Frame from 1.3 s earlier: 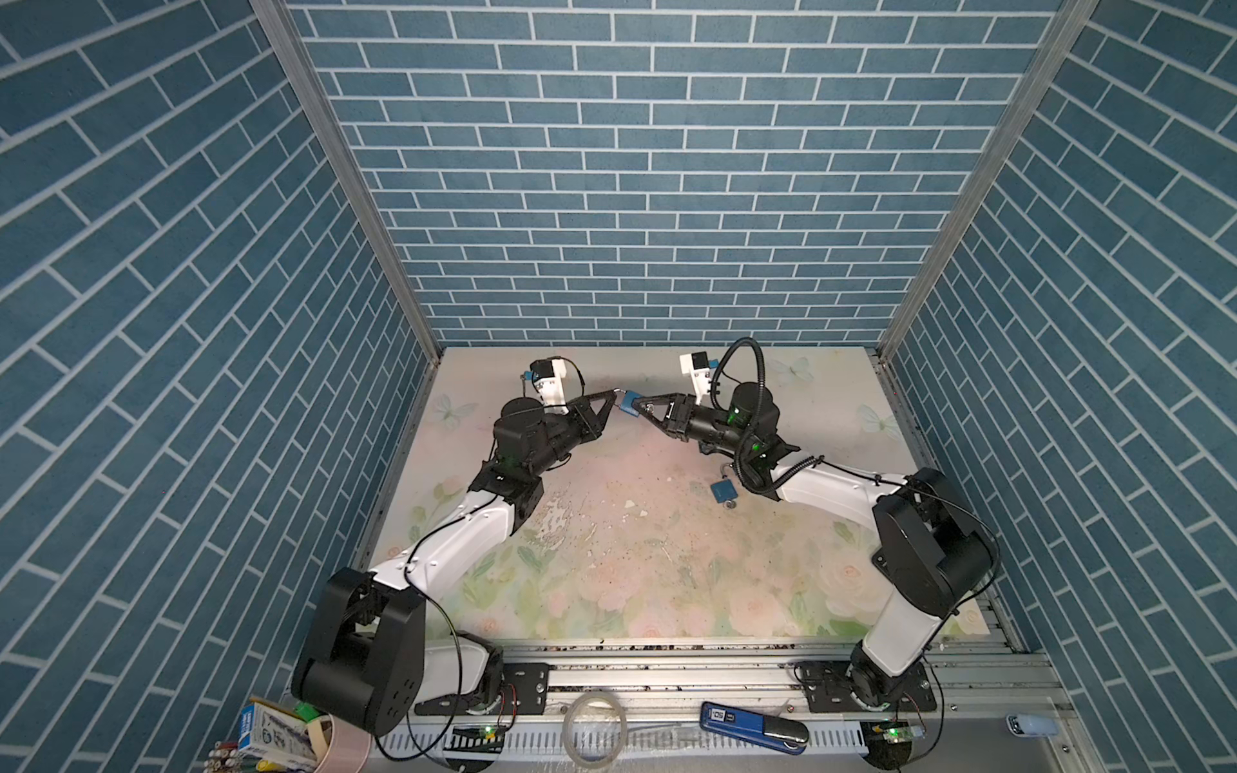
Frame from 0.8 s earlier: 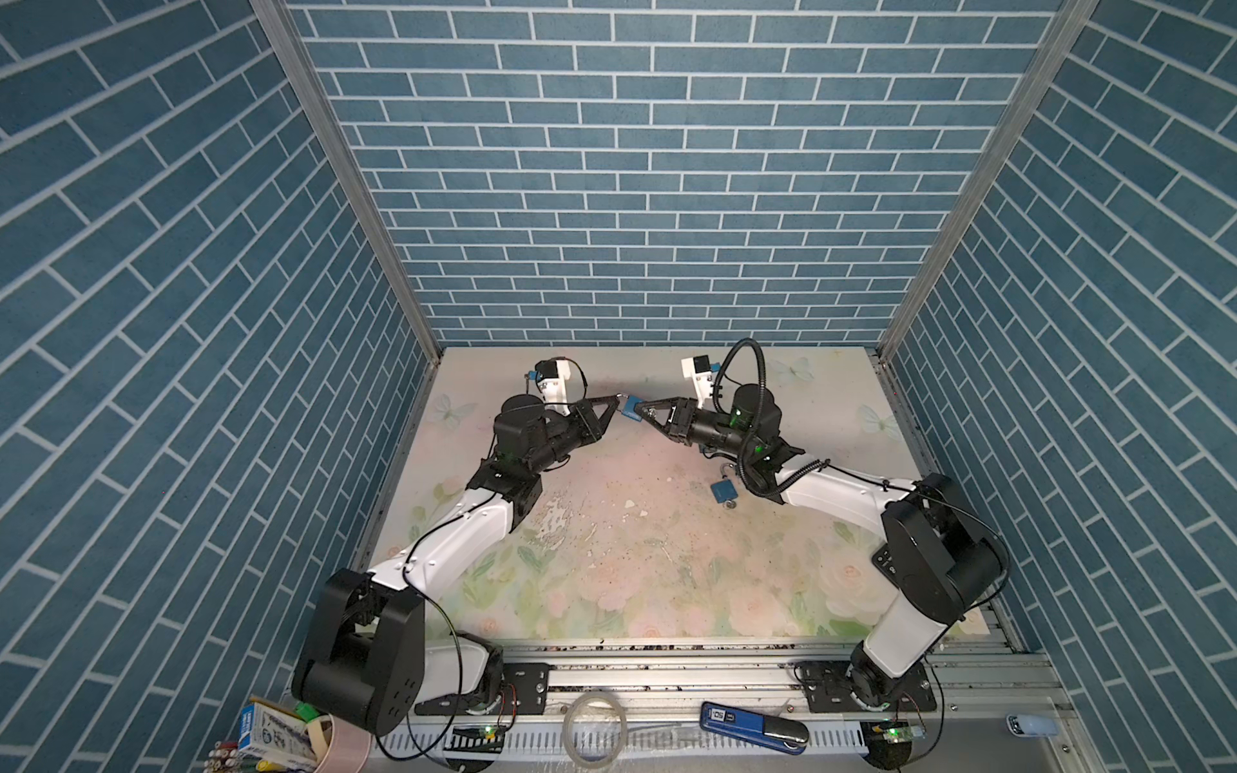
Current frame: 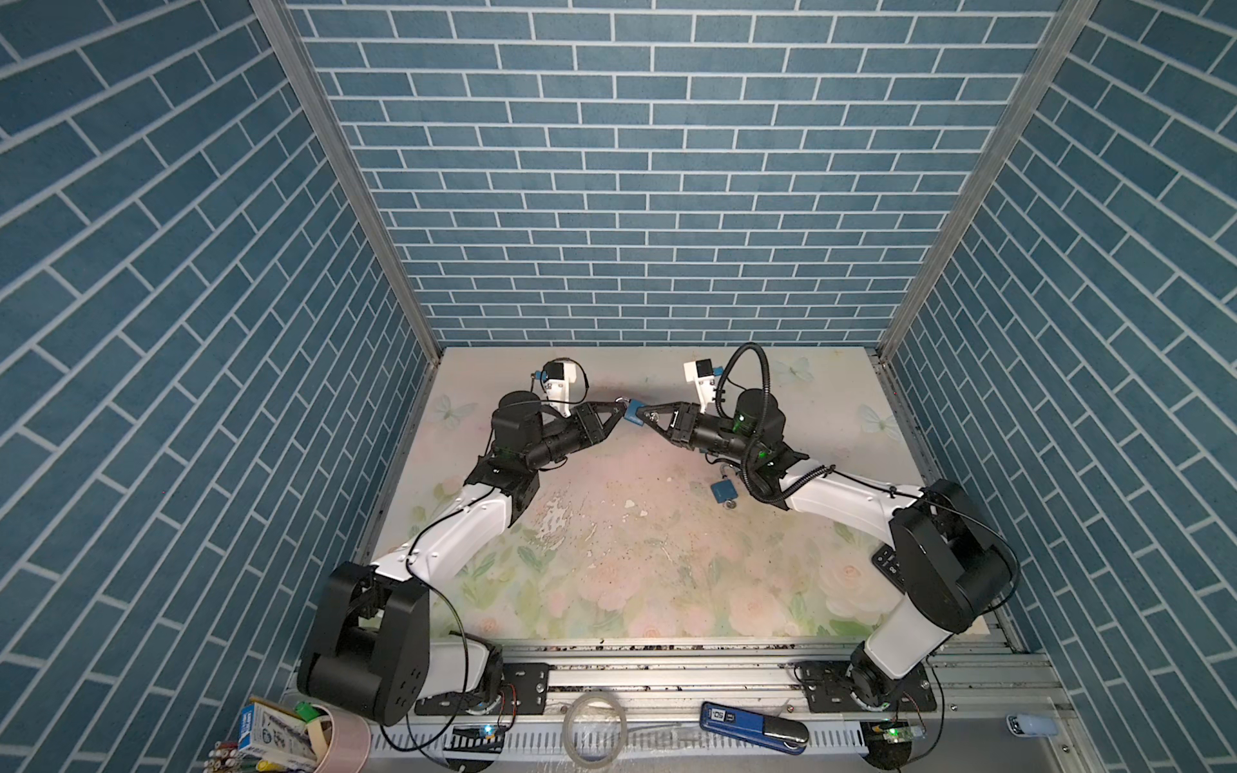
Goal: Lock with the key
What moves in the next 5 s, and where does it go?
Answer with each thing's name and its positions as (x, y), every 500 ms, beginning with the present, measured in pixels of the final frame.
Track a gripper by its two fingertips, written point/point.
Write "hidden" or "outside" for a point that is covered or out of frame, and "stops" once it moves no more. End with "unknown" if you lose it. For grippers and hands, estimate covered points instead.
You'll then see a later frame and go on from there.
robot's right gripper: (636, 412)/(638, 413) (636, 412)/(637, 413) (637, 415)/(638, 416) (638, 418)/(640, 418) (641, 416)/(643, 418) (653, 414)/(658, 419) (664, 418)/(671, 424) (648, 428)/(655, 435) (647, 424)/(651, 429) (643, 419)/(646, 423) (643, 419)/(644, 421)

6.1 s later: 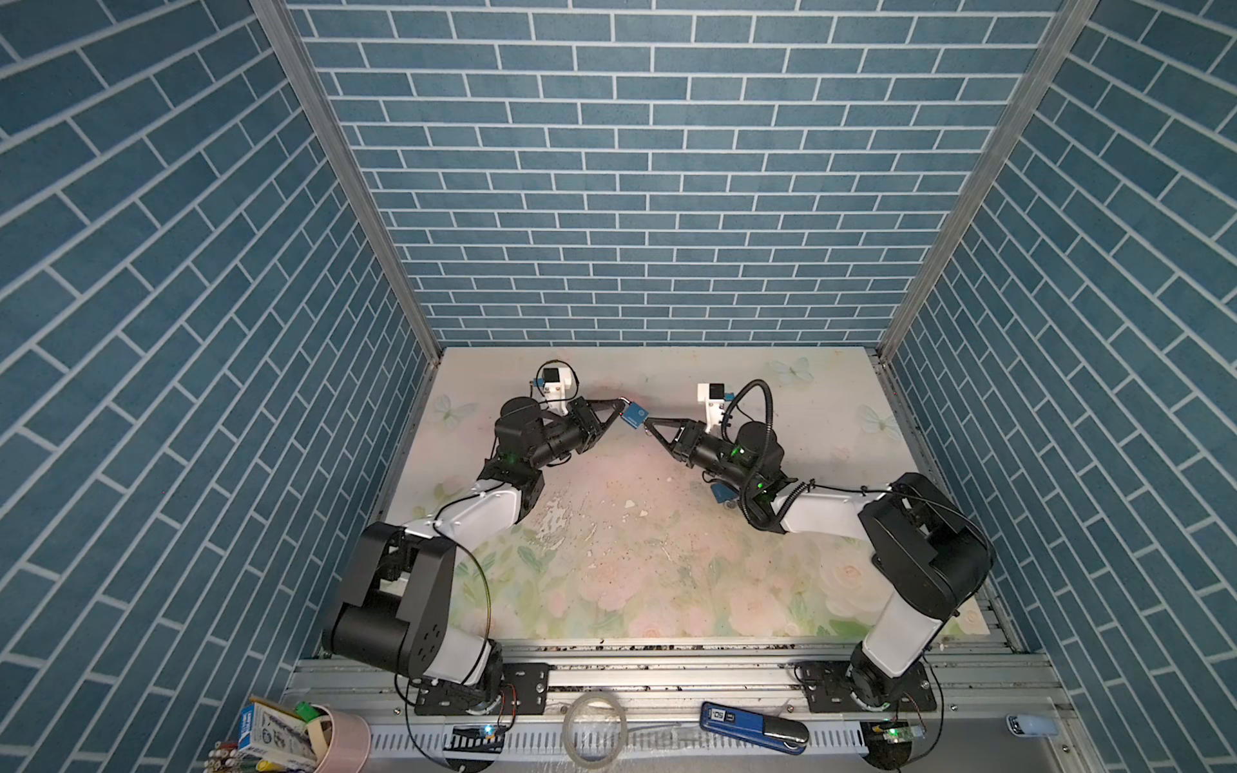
blue padlock: (632, 412) (638, 417) (632, 412) (636, 432) (640, 447) stops
small silver key: (647, 423) (655, 431) (663, 437) (706, 446) (740, 481) (744, 496) (741, 494) (736, 493) stops
robot's left gripper: (621, 404)/(622, 403) (628, 409)/(628, 407) (622, 404)/(623, 403) (629, 421)/(630, 419) (635, 434)/(636, 433) stops
robot's right gripper: (646, 422)/(646, 422) (657, 428)/(657, 428) (670, 437)/(671, 438) (708, 445)/(708, 445) (746, 484)/(746, 484) (748, 497)/(748, 497) (742, 494)/(743, 495) stops

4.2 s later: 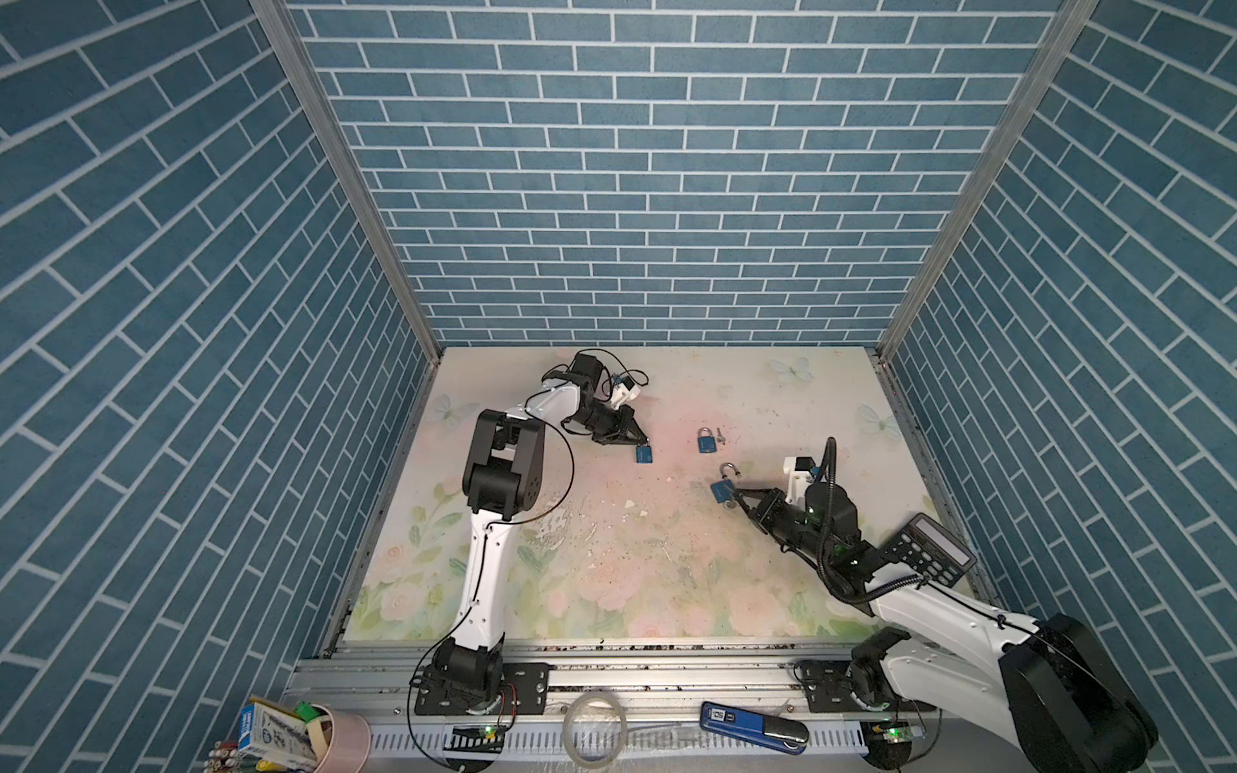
small silver key: (735, 491) (735, 487) (735, 483) (733, 475) (705, 448) (671, 441) hidden hidden hidden hidden hidden
robot's left gripper: (644, 441)/(646, 440) (642, 439)/(646, 438) (637, 438)/(645, 436) (612, 425)/(628, 420) (577, 400)/(600, 392) (553, 434)/(582, 423) (533, 440)/(570, 422) stops
robot's right gripper: (736, 493)/(736, 493) (737, 491)/(738, 492) (738, 492)/(738, 492) (735, 476)/(735, 476) (701, 443)/(701, 443) (670, 438)/(670, 439) (663, 440)/(663, 441) (663, 443)/(663, 443) stops

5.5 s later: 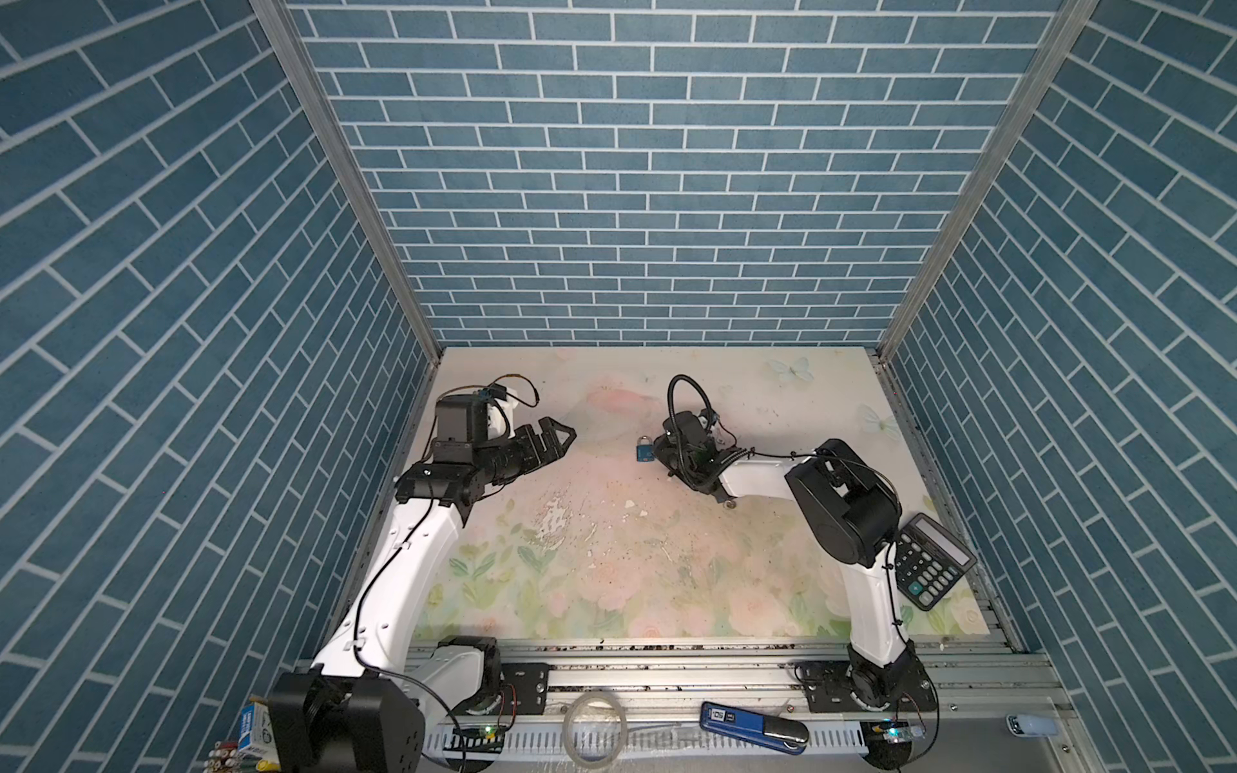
robot's left gripper: (538, 452)/(574, 433) (542, 457)/(579, 439) (583, 474)/(625, 465) (601, 509)/(648, 505) (576, 498)/(624, 492) (566, 492)/(614, 488) (555, 490)/(604, 486) (546, 491)/(596, 487) stops
robot's right gripper: (655, 441)/(666, 452) (671, 432)/(688, 443) (743, 456)/(768, 469) (755, 487)/(785, 493) (739, 488)/(768, 489) (720, 491)/(749, 487) (715, 487)/(741, 481) (713, 495)/(736, 490) (711, 496)/(734, 491) (715, 498)/(734, 494) (719, 504)/(738, 499)

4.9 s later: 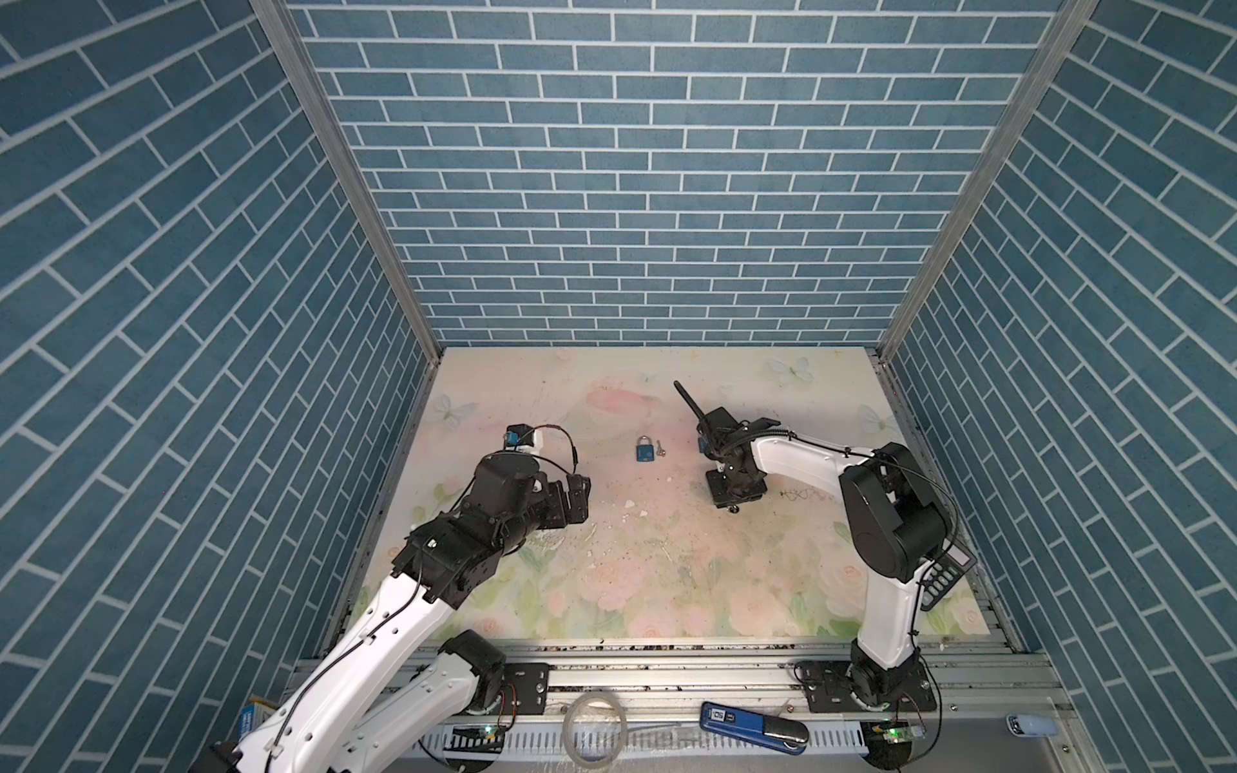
blue padlock with key: (727, 493) hidden (703, 472) (695, 476) (692, 476) stops
robot's left gripper: (538, 487)/(589, 483) (547, 491)/(597, 489) (591, 461)/(634, 467) (628, 441)/(664, 452) (645, 445)/(674, 457) (656, 447)/(681, 457) (664, 449)/(684, 458) stops
robot's right gripper: (719, 503)/(738, 499) (721, 491)/(740, 483) (705, 488)/(721, 476) (696, 495)/(712, 482) (691, 489)/(706, 475) stops

